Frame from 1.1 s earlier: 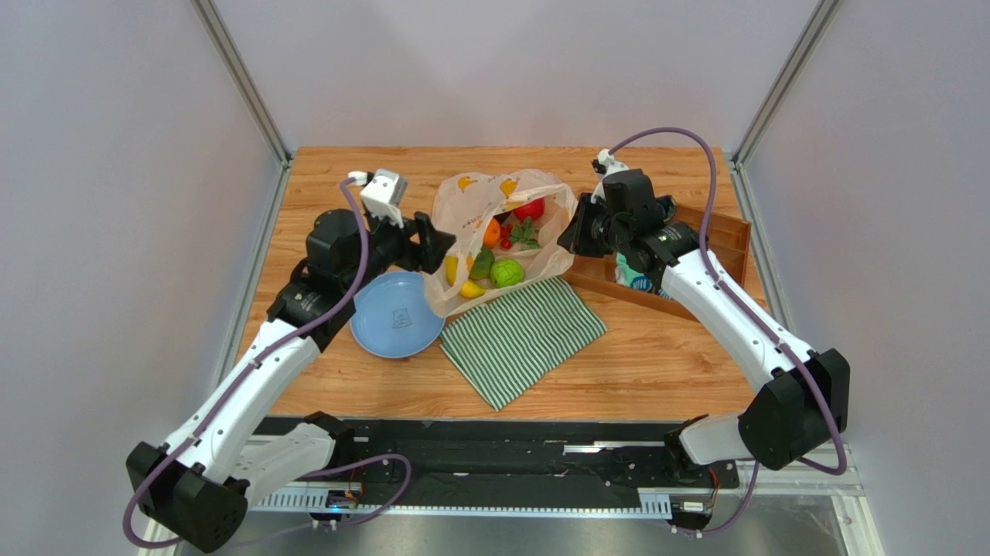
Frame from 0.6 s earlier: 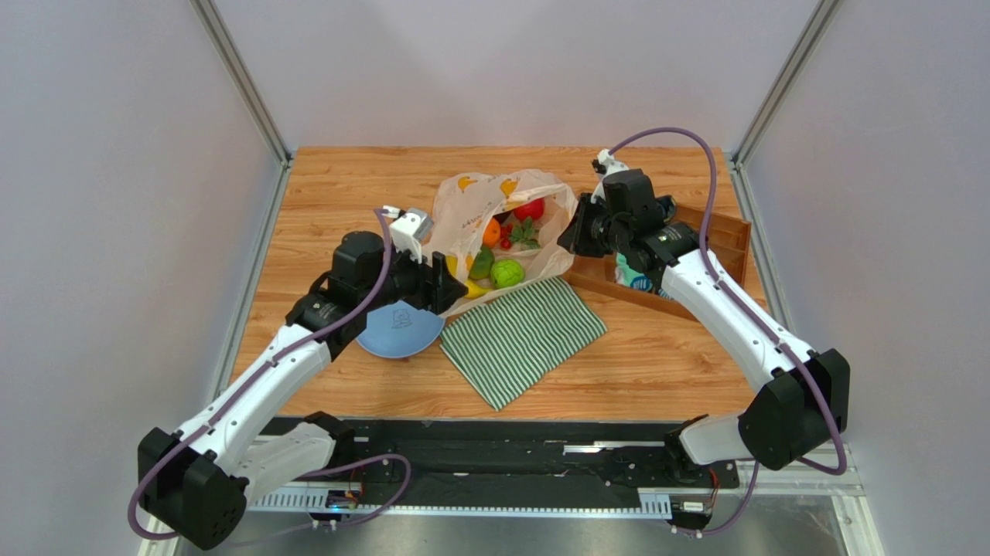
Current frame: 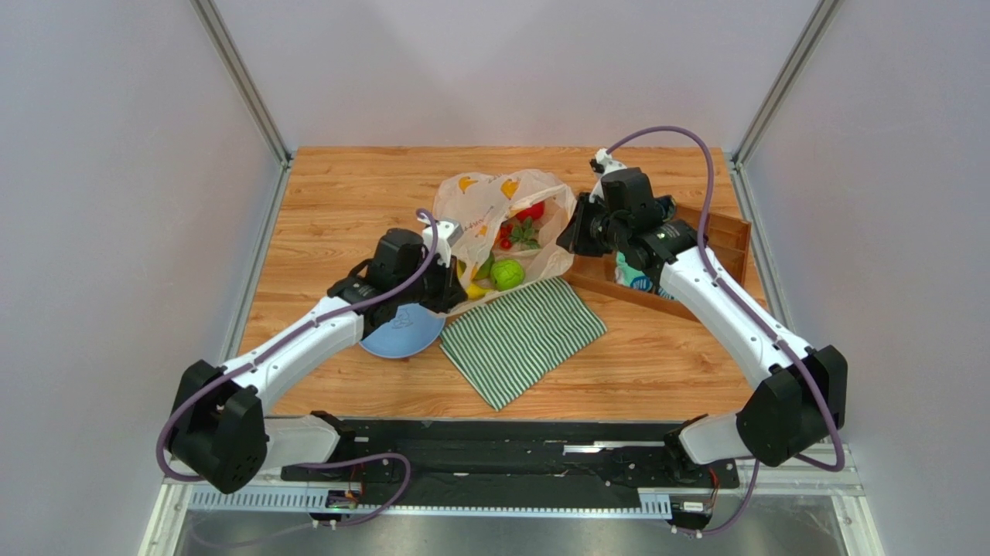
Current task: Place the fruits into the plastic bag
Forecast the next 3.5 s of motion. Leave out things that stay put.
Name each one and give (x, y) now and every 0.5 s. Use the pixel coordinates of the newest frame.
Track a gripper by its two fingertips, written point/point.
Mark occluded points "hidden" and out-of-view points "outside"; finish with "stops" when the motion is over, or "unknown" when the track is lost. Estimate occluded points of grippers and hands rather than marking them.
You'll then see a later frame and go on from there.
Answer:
translucent plastic bag: (500, 239) (497, 183) (502, 194) (501, 196) (493, 188) stops
light green round fruit: (507, 273) (521, 252) (522, 264) (518, 261) (510, 248) stops
yellow fruit: (472, 289) hidden hidden hidden (436, 238) stops
robot's left gripper: (466, 295)/(466, 295) (423, 100)/(423, 100) (449, 152)/(449, 152) (429, 99)/(429, 99) (426, 130)/(430, 130) (408, 124)/(439, 126) (378, 124)/(413, 123) (342, 171)/(380, 170)
robot's right gripper: (559, 241)/(559, 241) (589, 94)/(589, 94) (579, 139)/(579, 139) (585, 106)/(585, 106) (571, 128)/(573, 128) (558, 122)/(588, 125) (564, 114)/(599, 117) (621, 192)/(665, 198)

